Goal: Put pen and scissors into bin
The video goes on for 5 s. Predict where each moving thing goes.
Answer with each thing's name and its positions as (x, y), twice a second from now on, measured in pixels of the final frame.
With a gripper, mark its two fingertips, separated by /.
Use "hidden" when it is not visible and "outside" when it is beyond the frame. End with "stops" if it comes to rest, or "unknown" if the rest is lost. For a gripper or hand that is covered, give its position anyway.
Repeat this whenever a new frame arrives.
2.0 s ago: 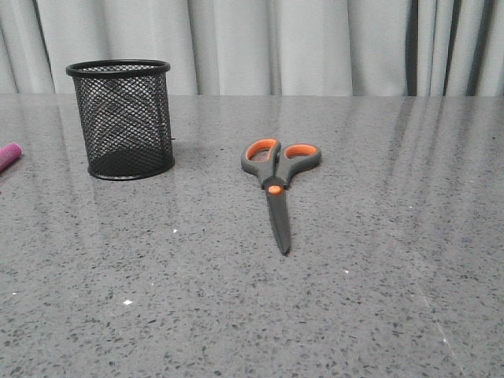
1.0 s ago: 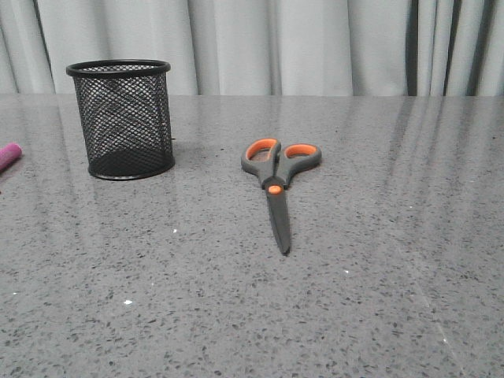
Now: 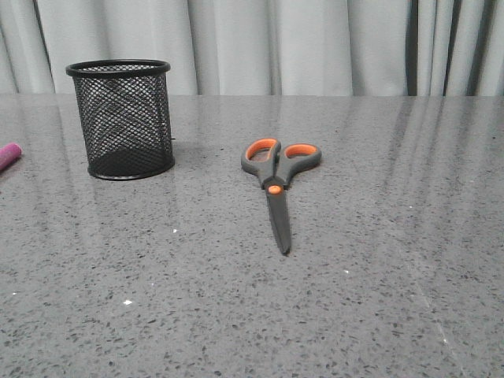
pink pen: (8, 156) (8, 156) (8, 156) (8, 156) (8, 156) (8, 156) (8, 156) (9, 153) (13, 143) (16, 135) hidden
robot's left gripper: outside outside outside outside outside outside outside outside/(3, 173) outside/(7, 192) outside outside

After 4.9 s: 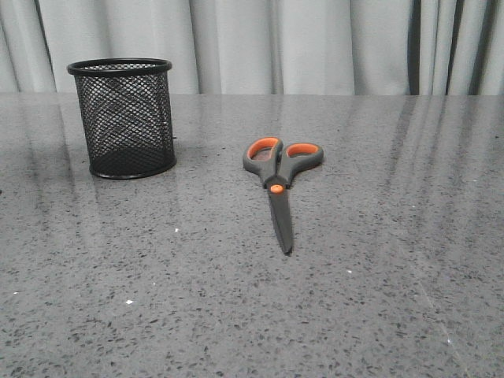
pink pen: hidden (93, 8) (127, 41) (145, 68) (139, 87) (134, 102) stops
robot's left gripper: outside outside (151, 42)/(158, 42) (161, 68)/(168, 68) (143, 38)/(173, 35) outside outside stops
robot's right gripper: outside outside outside outside outside outside outside outside (293, 69)/(355, 67) (256, 156)/(313, 148) (256, 176)/(311, 169)

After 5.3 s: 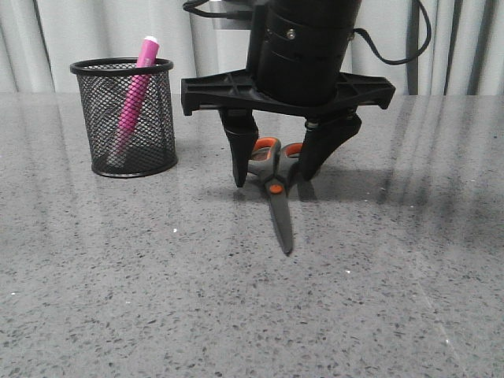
grey and orange scissors: (279, 178) (277, 174) (225, 120) (173, 66) (121, 12) (121, 21) (121, 31) (116, 40) (115, 53) (116, 59) (112, 61)
robot's right gripper: (245, 183)/(298, 176) (262, 177)/(283, 173) (243, 32)/(266, 36) outside outside outside outside (84, 9)/(105, 10) (90, 33)/(111, 32) (91, 35)/(112, 34) (94, 41)/(114, 41)

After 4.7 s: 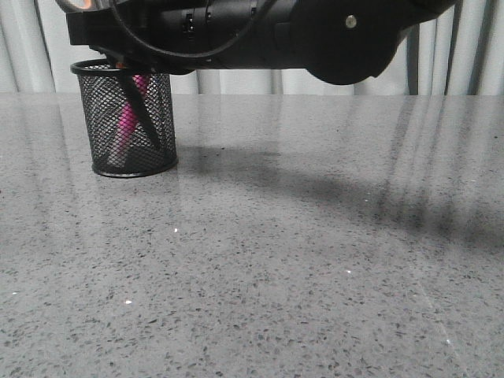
grey and orange scissors: (116, 59) (109, 62) (102, 66) (96, 68) stops
robot's right gripper: (91, 36)/(112, 35) (94, 42)/(115, 41) (80, 30)/(117, 29) outside outside outside stops

